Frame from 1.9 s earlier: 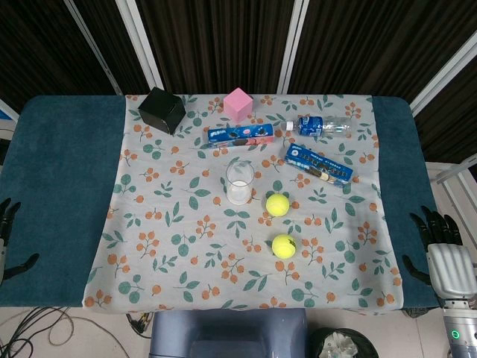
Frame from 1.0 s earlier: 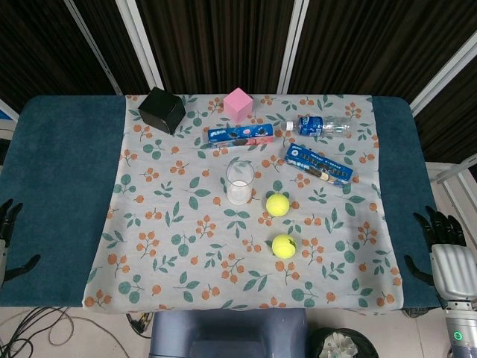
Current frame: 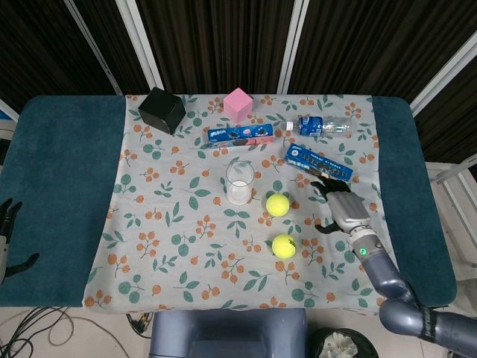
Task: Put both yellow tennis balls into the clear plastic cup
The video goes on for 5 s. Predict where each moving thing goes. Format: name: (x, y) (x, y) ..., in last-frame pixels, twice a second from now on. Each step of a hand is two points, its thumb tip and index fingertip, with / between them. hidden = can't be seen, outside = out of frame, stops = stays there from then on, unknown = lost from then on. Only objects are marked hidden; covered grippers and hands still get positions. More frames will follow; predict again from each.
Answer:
yellow tennis ball: (277, 205) (277, 205) (277, 205) (274, 208) (281, 187) (273, 163) (241, 156) (238, 157) (238, 166) (238, 185) (237, 189)
left robot hand: (37, 254)/(21, 203) (37, 254)/(20, 201) (37, 253)/(19, 201) (37, 252)/(19, 201) (37, 252)/(17, 201) (34, 251)/(12, 200) (32, 251)/(10, 199) (28, 250)/(4, 199) stops
right robot hand: (316, 226)/(311, 183) (277, 224)/(272, 183) (273, 222)/(269, 188) (269, 219)/(269, 195) (274, 198)/(277, 174) (266, 175)/(268, 149) (234, 170)/(234, 142) (232, 171)/(232, 144) (234, 179)/(230, 141) (238, 178)/(235, 127) (279, 208)/(275, 157)

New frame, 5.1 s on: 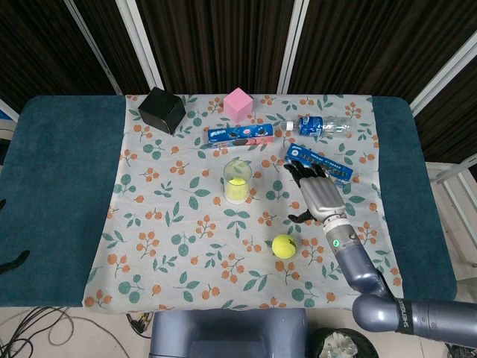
yellow tennis ball with black logo: (284, 246) (284, 246) (284, 246) (284, 246) (281, 250) (280, 227) (260, 174) (235, 156) (235, 163) (236, 177) (237, 180)
right robot hand: (289, 216)/(285, 166) (291, 245)/(286, 201) (286, 267)/(278, 224) (285, 264)/(280, 230) (279, 263)/(277, 236) (277, 241)/(277, 214) (257, 189)/(256, 159) (234, 172)/(231, 142) (233, 178)/(230, 149) (240, 174)/(231, 137) (266, 174)/(257, 136)

